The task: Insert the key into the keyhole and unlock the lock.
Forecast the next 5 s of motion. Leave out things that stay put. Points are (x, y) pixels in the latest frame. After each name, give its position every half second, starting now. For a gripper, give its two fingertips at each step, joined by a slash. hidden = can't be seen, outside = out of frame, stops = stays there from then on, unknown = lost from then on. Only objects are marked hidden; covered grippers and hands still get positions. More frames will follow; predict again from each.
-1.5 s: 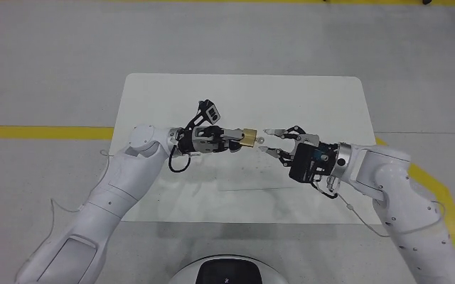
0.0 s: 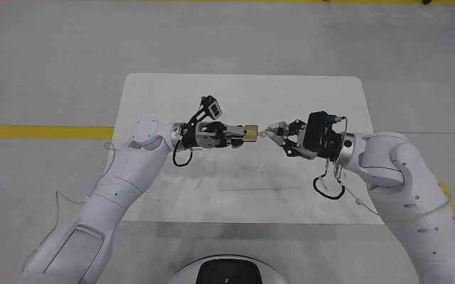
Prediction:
brass padlock: (246, 133) (248, 133) (250, 134) (252, 134) (251, 135) (251, 135) (250, 134) (251, 135) (252, 140) (254, 145) (255, 151)
small silver key: (260, 134) (262, 135) (264, 136) (265, 137) (264, 137) (264, 137) (264, 132) (264, 132) (264, 139) (264, 147) (264, 155)
robot's left gripper: (247, 133)/(247, 132) (249, 129)/(249, 129) (252, 132)/(252, 132) (252, 135)/(252, 135) (252, 136)/(252, 136) (252, 140)/(250, 129) (251, 135)/(251, 134) (250, 134)/(250, 134) (255, 145)/(255, 144) (262, 156)/(263, 156) (249, 149)/(268, 137)
robot's right gripper: (264, 133)/(265, 132) (263, 156)/(279, 105) (253, 158)/(270, 108) (249, 152)/(260, 117) (250, 146)/(256, 127) (250, 146)/(256, 126) (252, 144)/(258, 124) (257, 138)/(262, 123) (287, 143)/(311, 100) (294, 143)/(321, 100) (294, 143)/(321, 100)

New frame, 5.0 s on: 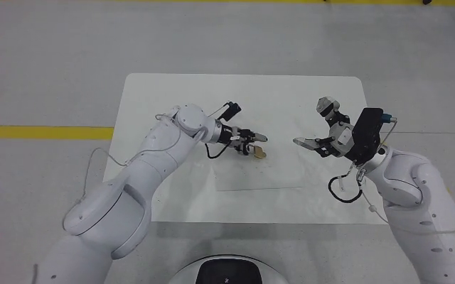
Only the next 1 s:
robot's left gripper: (249, 149)/(268, 137) (231, 126)/(242, 108) (225, 120)/(232, 106)

